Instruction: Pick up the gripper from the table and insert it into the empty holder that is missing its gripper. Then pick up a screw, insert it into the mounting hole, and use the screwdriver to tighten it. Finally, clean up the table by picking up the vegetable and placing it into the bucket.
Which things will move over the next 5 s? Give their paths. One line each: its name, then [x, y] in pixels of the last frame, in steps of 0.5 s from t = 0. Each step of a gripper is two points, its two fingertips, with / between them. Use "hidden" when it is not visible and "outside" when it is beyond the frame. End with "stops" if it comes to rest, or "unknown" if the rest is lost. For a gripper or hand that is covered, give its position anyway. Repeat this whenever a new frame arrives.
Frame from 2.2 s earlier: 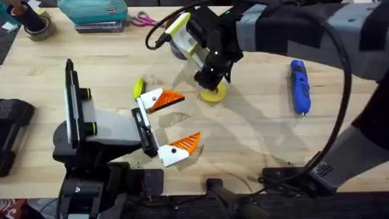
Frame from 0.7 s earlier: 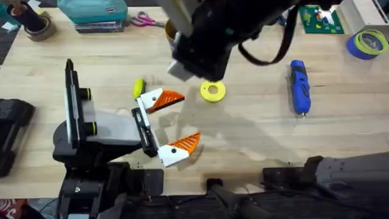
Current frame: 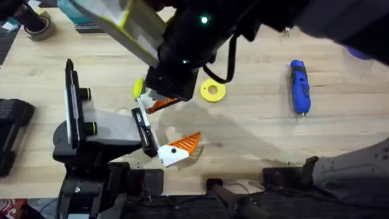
right gripper: [167, 87]/[170, 85] [158, 93]/[160, 91] [156, 96]/[158, 94] [155, 98]/[157, 96] stops

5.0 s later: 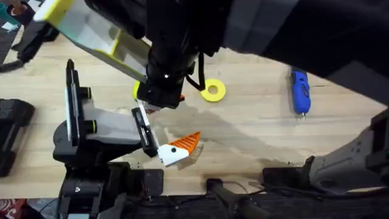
small black screw: hidden hidden hidden [154, 99] [154, 99] [154, 99] [154, 99] [157, 106] [160, 116] stops
left gripper: [185, 98]/[201, 132] [185, 99]/[201, 132] [185, 99]/[201, 132] [185, 99]/[201, 132] [185, 99]/[201, 132] [185, 99]/[201, 133] [185, 99]/[201, 133] [188, 104]/[198, 125] [193, 113]/[193, 114] stops
right gripper: [154, 100]/[156, 98] [152, 111]/[160, 88] [152, 109]/[162, 77] [169, 92]/[186, 51] [214, 90]/[221, 48] [245, 104]/[242, 61] [242, 103]/[237, 62] [240, 102]/[234, 63] [244, 88]/[250, 56] [273, 60]/[301, 43] [303, 56]/[340, 51]

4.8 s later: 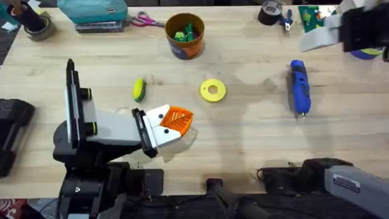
blue electric screwdriver: [300, 88] [300, 88] [300, 88] [300, 88] [300, 88] [301, 88] [308, 54] [292, 14] hidden hidden [168, 13]
right gripper: [306, 50]/[342, 41] [298, 66]/[338, 64] [284, 81]/[314, 81] [279, 85]/[310, 84] [280, 84]/[309, 84] [288, 84]/[307, 83] [299, 44]/[315, 43] outside outside outside outside

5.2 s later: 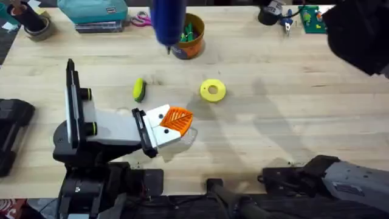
blue electric screwdriver: [168, 13] [160, 25] [152, 36] [145, 45] [142, 50] [143, 55] [141, 57] stops
right gripper: outside outside outside [128, 42]/[135, 16] [128, 60]/[132, 32] [133, 68]/[135, 43] [131, 69]/[134, 45] [131, 70]/[133, 46] stops

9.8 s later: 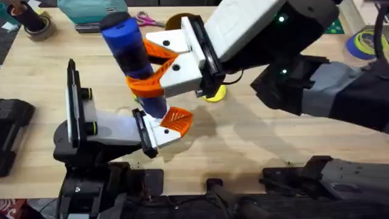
blue electric screwdriver: [136, 64] [137, 65] [131, 55] [167, 29] [210, 47] [254, 65] [269, 75] [269, 77] stops
small black screw: hidden hidden [161, 116] [161, 116] [161, 116] [161, 116] [160, 113] [157, 104] [148, 95] [141, 84] [141, 78]
left gripper: [192, 113]/[193, 115] [192, 113]/[193, 115] [192, 113]/[193, 115] [193, 113]/[193, 115] [193, 113]/[193, 115] [193, 113]/[193, 115] [191, 110]/[195, 119] [188, 103]/[199, 128] [179, 92]/[198, 123] [146, 76]/[177, 93] [118, 71]/[156, 76]
right gripper: [126, 77]/[128, 53] [127, 77]/[129, 54] [122, 68]/[125, 43] [140, 3]/[152, 0] [190, 35]/[197, 27] [239, 66]/[243, 53] [257, 80]/[260, 62] [257, 78]/[262, 52] [261, 64]/[270, 34] [273, 54]/[301, 27] [281, 57]/[324, 35]

